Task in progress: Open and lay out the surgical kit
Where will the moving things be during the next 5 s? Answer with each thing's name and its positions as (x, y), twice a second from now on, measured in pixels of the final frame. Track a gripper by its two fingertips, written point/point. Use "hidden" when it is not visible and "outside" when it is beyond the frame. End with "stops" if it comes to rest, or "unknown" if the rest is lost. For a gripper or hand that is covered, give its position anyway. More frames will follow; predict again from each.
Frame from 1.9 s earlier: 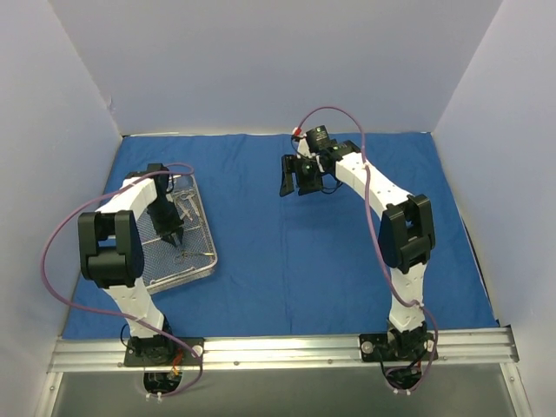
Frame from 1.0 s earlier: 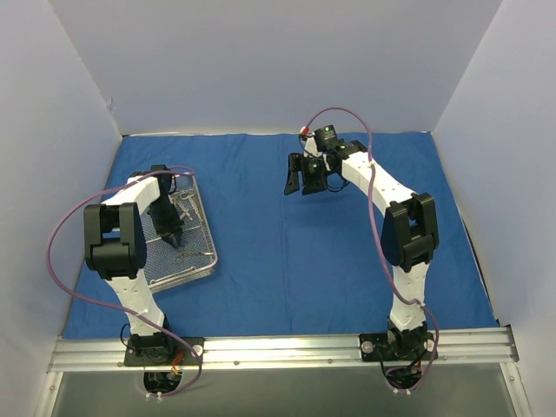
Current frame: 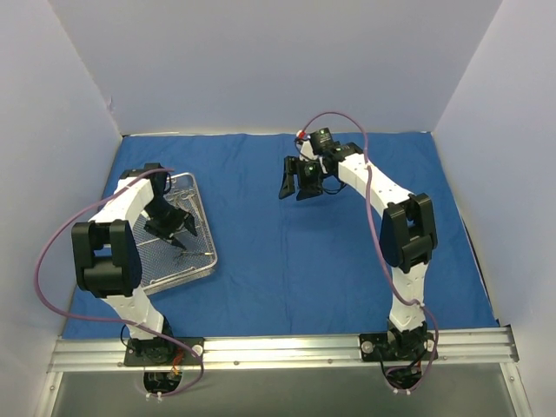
steel ring-handled forceps: (191, 254) (191, 254) (191, 254) (191, 254) (191, 254) (190, 254) (189, 254) (179, 237) (176, 207) (170, 193) (162, 198)
robot's left gripper: (185, 250)/(196, 236) (195, 248)/(200, 235) (190, 253)/(195, 240) (170, 241)/(179, 232) (168, 261)/(177, 253) (170, 269)/(178, 262) (175, 263)/(175, 263) (155, 245)/(155, 245) (156, 199)/(156, 199) (184, 158)/(184, 158) (147, 195)/(156, 188)
robot's right gripper: (280, 198)/(294, 198) (281, 205)/(295, 206) (286, 204)/(300, 204) (288, 204)/(302, 205) (287, 205)/(301, 205) (287, 205)/(301, 205) (288, 204)/(302, 205) (280, 194)/(294, 195) (250, 189)/(263, 190) (223, 155)/(232, 174) (257, 159)/(271, 172)

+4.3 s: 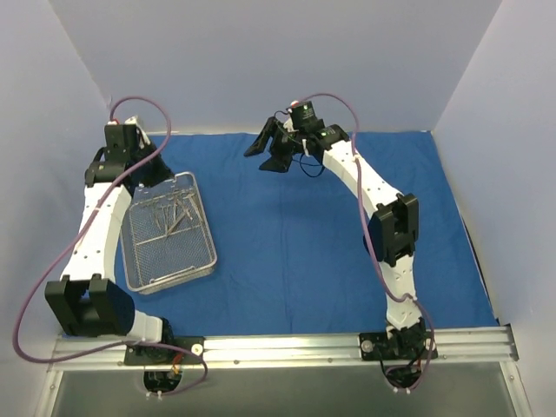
steel ring-handled forceps: (175, 191) (165, 195) (163, 205) (163, 211) (162, 212) (162, 212) (163, 211) (166, 201) (178, 181) (220, 191) (230, 199)
robot's left gripper: (173, 174)/(173, 174) (161, 173)/(171, 166) (157, 202)/(165, 197) (155, 211)/(169, 204) (157, 207)/(165, 202) (154, 209)/(162, 203) (159, 205)/(161, 204) (157, 205)/(157, 204) (159, 176)/(159, 176) (207, 184)/(208, 184) (215, 190)/(216, 190)
robot's right gripper: (245, 157)/(257, 168) (216, 139)/(227, 158) (274, 177)/(290, 186) (291, 176)/(305, 186) (289, 176)/(304, 186) (289, 174)/(303, 185) (288, 174)/(302, 185) (270, 169)/(285, 177) (230, 173)/(243, 177) (229, 189)/(238, 187) (236, 207)/(244, 205)

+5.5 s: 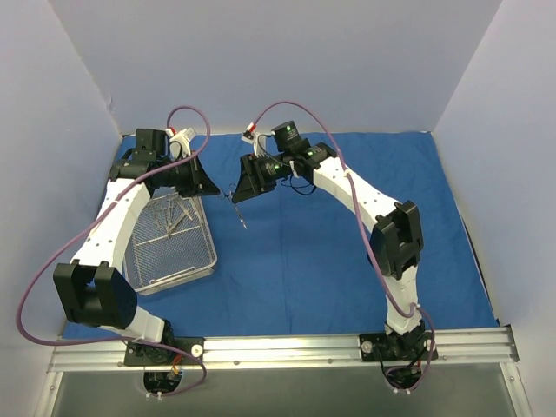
steel ring-handled forceps: (235, 205) (237, 203) (241, 199) (306, 152) (367, 146) (384, 166) (389, 168) (392, 169) (392, 169) (392, 169) hidden
robot's left gripper: (219, 191)/(219, 191) (223, 189)/(223, 188) (211, 192)/(224, 185) (179, 188)/(190, 178) (185, 193)/(195, 183) (193, 196)/(202, 187) (192, 197)/(202, 188) (191, 197)/(201, 188) (189, 196)/(199, 187) (183, 197)/(193, 187) (160, 206)/(171, 196)
robot's right gripper: (234, 201)/(241, 198) (230, 205)/(234, 203) (233, 200)/(233, 200) (309, 147)/(310, 147) (373, 142)/(373, 142) (389, 166)/(389, 166) (394, 161)/(394, 162) (393, 161)/(393, 166) (394, 160)/(395, 174) (414, 161)/(420, 174) (391, 156)/(396, 163)

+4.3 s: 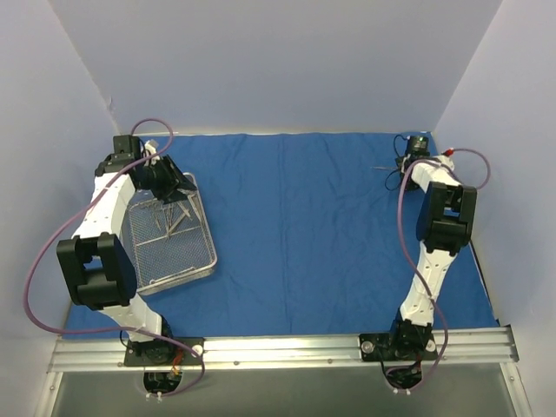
steel ring-handled forceps: (155, 215) (155, 215) (155, 215) (155, 215) (155, 215) (155, 215) (155, 216) (157, 205) (214, 189) (233, 182) (242, 180)
robot's left gripper: (187, 197)/(196, 187) (177, 201)/(187, 191) (137, 213)/(146, 205) (151, 214)/(160, 208) (150, 221)/(159, 216) (157, 222)/(161, 220) (158, 225)/(158, 225) (158, 212)/(158, 212) (215, 198)/(215, 198) (236, 188)/(236, 188) (243, 188)/(243, 188)
robot's right gripper: (402, 169)/(406, 183) (414, 159)/(418, 167) (336, 169)/(344, 174) (325, 175)/(334, 178) (324, 175)/(333, 179) (324, 175)/(333, 178) (323, 172)/(332, 176) (306, 171)/(314, 175) (273, 158)/(281, 164) (250, 161)/(257, 166) (244, 167)/(251, 171)

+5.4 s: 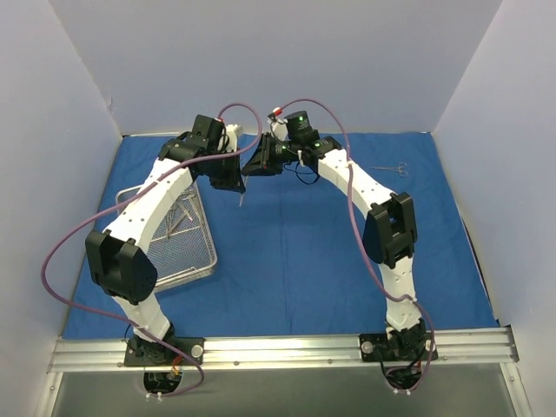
steel ring-handled forceps: (245, 181) (277, 178) (345, 156) (371, 161) (385, 175) (398, 188) (397, 184) (391, 185) stops
robot's left gripper: (244, 189)/(244, 189) (222, 184)/(235, 181) (198, 189)/(209, 183) (197, 192)/(206, 185) (194, 193)/(203, 186) (192, 194)/(201, 186) (191, 193)/(200, 186) (188, 194)/(196, 186) stops
robot's right gripper: (243, 173)/(243, 173) (275, 173)/(276, 173) (346, 151)/(346, 152) (380, 155)/(380, 155) (393, 172)/(393, 173) (404, 186)/(404, 186) (404, 181)/(404, 181) (395, 182)/(395, 182) (396, 183)/(396, 183) (399, 178)/(399, 183) (401, 176)/(402, 188)

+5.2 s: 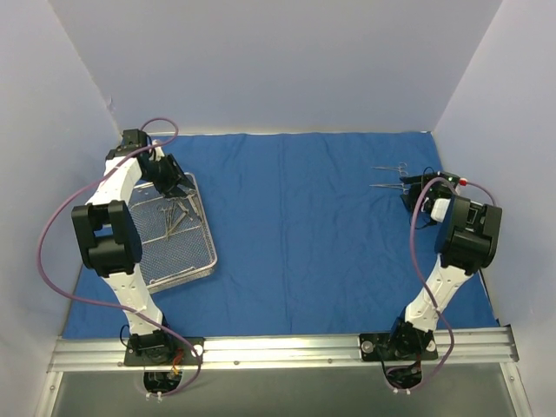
steel ring-handled forceps: (167, 217) (167, 217) (167, 217) (167, 217) (167, 217) (167, 217) (165, 219) (162, 223) (203, 189) (240, 188) (248, 191)
robot's left gripper: (186, 195)/(195, 187) (170, 194)/(181, 185) (148, 208)/(159, 202) (156, 218)/(164, 214) (160, 216)/(165, 213) (163, 216)/(167, 215) (165, 215)/(165, 215) (156, 218)/(156, 218) (197, 179)/(197, 179) (244, 180)/(244, 180) (250, 182)/(250, 182)
robot's right gripper: (402, 181)/(403, 194) (404, 171)/(409, 185) (325, 175)/(336, 183) (324, 179)/(335, 186) (326, 177)/(336, 184) (329, 175)/(340, 183) (329, 175)/(339, 183) (328, 170)/(338, 177) (305, 161)/(315, 167) (268, 166)/(276, 170) (265, 170)/(271, 173)

